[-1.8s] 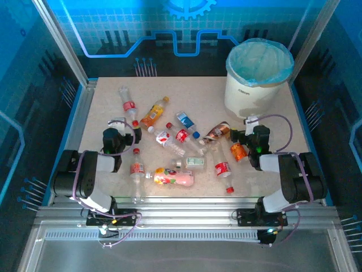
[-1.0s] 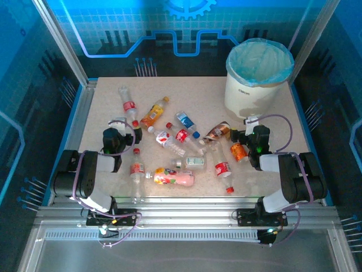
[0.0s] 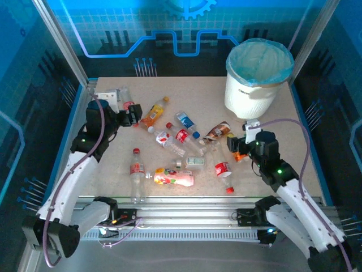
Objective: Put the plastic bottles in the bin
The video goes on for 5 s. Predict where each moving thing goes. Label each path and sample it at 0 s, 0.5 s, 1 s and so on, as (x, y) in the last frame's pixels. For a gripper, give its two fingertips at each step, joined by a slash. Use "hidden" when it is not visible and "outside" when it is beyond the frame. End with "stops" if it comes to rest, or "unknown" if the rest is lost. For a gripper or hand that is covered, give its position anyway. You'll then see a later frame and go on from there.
clear bottle with red cap and orange-red label: (137, 176) (137, 176) (137, 176) (137, 176) (137, 176) (134, 163) (152, 152) (172, 142) (180, 138) (187, 134) (210, 106)
robot's left gripper: (119, 107)/(137, 106) (123, 130)/(141, 129) (126, 151)/(140, 147) (124, 165)/(142, 160) (130, 172)/(146, 168) (129, 162)/(139, 159) (130, 125)/(139, 126) (179, 143)/(183, 152) (187, 143)/(191, 152) (185, 142)/(190, 151) (171, 122)/(186, 144)
robot's right gripper: (231, 135)/(249, 130) (184, 155)/(199, 145) (176, 150)/(192, 141) (187, 157)/(203, 149) (187, 155)/(205, 147) (187, 155)/(205, 147) (188, 146)/(205, 137) (187, 132)/(201, 121) (193, 131)/(205, 123) (197, 128)/(198, 128) (228, 72)/(232, 71)

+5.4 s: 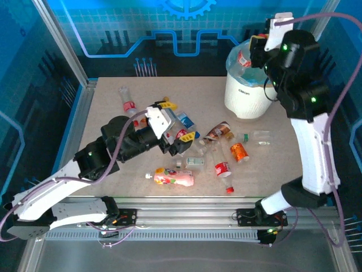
clear bottle with red cap and orange-red label: (243, 60) (252, 58) (252, 67) (249, 78) hidden hidden hidden hidden hidden hidden hidden
pink bottle with white cap: (171, 177) (171, 177) (171, 177) (171, 177) (171, 177) (171, 177) (171, 177) (171, 177) (171, 176) (171, 174) (183, 139)
robot's left gripper: (178, 108)/(194, 132) (183, 109)/(199, 133) (180, 110)/(195, 135) (169, 108)/(186, 134) (155, 141)/(173, 152) (121, 161)/(140, 160) (91, 148)/(110, 137) (97, 147)/(113, 136) (97, 146)/(113, 135) (98, 146)/(114, 135) (99, 118)/(115, 108)
robot's right gripper: (258, 38)/(263, 38) (261, 36)/(266, 36) (244, 63)/(247, 63) (245, 42)/(256, 42) (205, 123)/(215, 117) (175, 177)/(181, 163) (149, 186)/(151, 171) (144, 185)/(145, 170) (148, 180)/(149, 172) (145, 176)/(146, 170) (150, 138)/(152, 133)

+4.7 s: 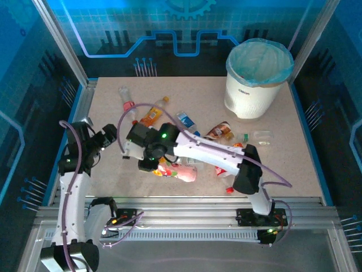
pink bottle with white cap: (171, 169) (193, 113) (242, 49) (249, 55) hidden hidden hidden hidden hidden hidden hidden
robot's left gripper: (97, 140)/(113, 129) (124, 96)/(143, 92) (195, 83)/(213, 96) (209, 85)/(226, 101) (202, 94)/(220, 108) (190, 93)/(209, 105) (158, 126)/(178, 133) (142, 156)/(160, 157) (154, 166)/(171, 166) (164, 165)/(180, 166) (172, 165)/(189, 169)
robot's right gripper: (144, 167)/(145, 161) (174, 91)/(178, 87) (251, 11)/(257, 11) (259, 14)/(265, 14) (248, 40)/(262, 40) (246, 29)/(263, 28) (188, 95)/(200, 85) (191, 159)/(200, 149) (222, 162)/(237, 158) (215, 152)/(230, 149) (209, 153)/(224, 150)

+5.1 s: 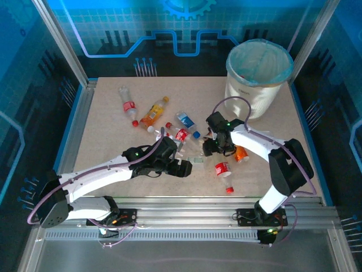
clear cola bottle with red label: (222, 165) (222, 165) (223, 164) (223, 163) (229, 154) (237, 138) (253, 52) (254, 48) (251, 60) hidden hidden
robot's left gripper: (172, 165)/(189, 169) (172, 165)/(189, 169) (174, 163)/(190, 169) (178, 161)/(194, 166) (188, 131)/(205, 139) (193, 112)/(210, 124) (205, 83)/(225, 96) (201, 83)/(220, 94) (197, 87)/(217, 97) (194, 92)/(214, 101) (174, 103)/(194, 110)
robot's right gripper: (209, 152)/(223, 149) (209, 151)/(222, 149) (211, 151)/(224, 148) (211, 151)/(221, 149) (215, 139)/(225, 136) (229, 120)/(239, 117) (250, 32)/(263, 30) (252, 27)/(263, 26) (246, 47)/(262, 46) (253, 39)/(270, 38) (219, 47)/(235, 43)

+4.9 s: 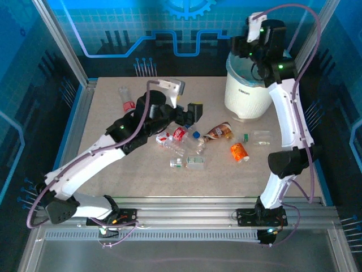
short clear bottle with pale green label: (189, 163) (189, 163) (189, 163) (189, 163) (189, 163) (189, 164) (189, 163) (188, 162) (193, 125) (240, 63) (247, 58)
robot's left gripper: (180, 97)/(200, 104) (144, 139)/(164, 142) (129, 154)/(148, 157) (116, 154)/(139, 155) (104, 157)/(127, 153) (103, 158)/(126, 153) (102, 157)/(125, 152) (98, 149)/(122, 146) (118, 117)/(143, 119) (165, 98)/(186, 108) (169, 102)/(189, 113)
robot's right gripper: (234, 39)/(251, 37) (174, 127)/(183, 115) (178, 170)/(180, 154) (172, 169)/(171, 154) (172, 171)/(171, 156) (173, 169)/(172, 159) (171, 168)/(171, 161) (166, 163)/(166, 155) (174, 108)/(178, 100) (235, 36)/(244, 34) (243, 32)/(251, 30)

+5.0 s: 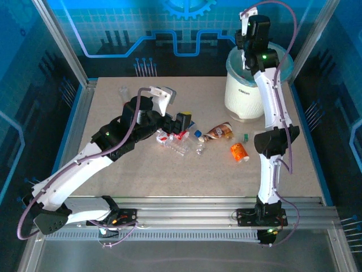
short clear bottle with pale green label: (247, 58) (249, 68) hidden hidden hidden hidden hidden hidden hidden hidden hidden
water bottle with white cap and red-white label: (170, 142) (170, 142) (170, 142) (170, 142) (170, 142) (170, 142) (170, 142) (170, 143) (169, 140) (181, 118) (197, 94)
robot's left gripper: (169, 102)/(189, 113) (170, 103)/(190, 114) (170, 103)/(190, 114) (162, 105)/(183, 114) (140, 136)/(161, 140) (115, 158)/(136, 158) (113, 160)/(134, 159) (115, 160)/(135, 160) (115, 160)/(136, 160) (114, 145)/(136, 144) (151, 99)/(174, 104)
robot's right gripper: (243, 31)/(251, 30) (246, 50)/(254, 49) (246, 46)/(259, 44) (240, 46)/(254, 43) (174, 88)/(186, 79) (148, 137)/(156, 128) (149, 139)/(159, 129) (151, 140)/(161, 130) (153, 140)/(160, 133) (150, 108)/(158, 100) (189, 51)/(200, 44)

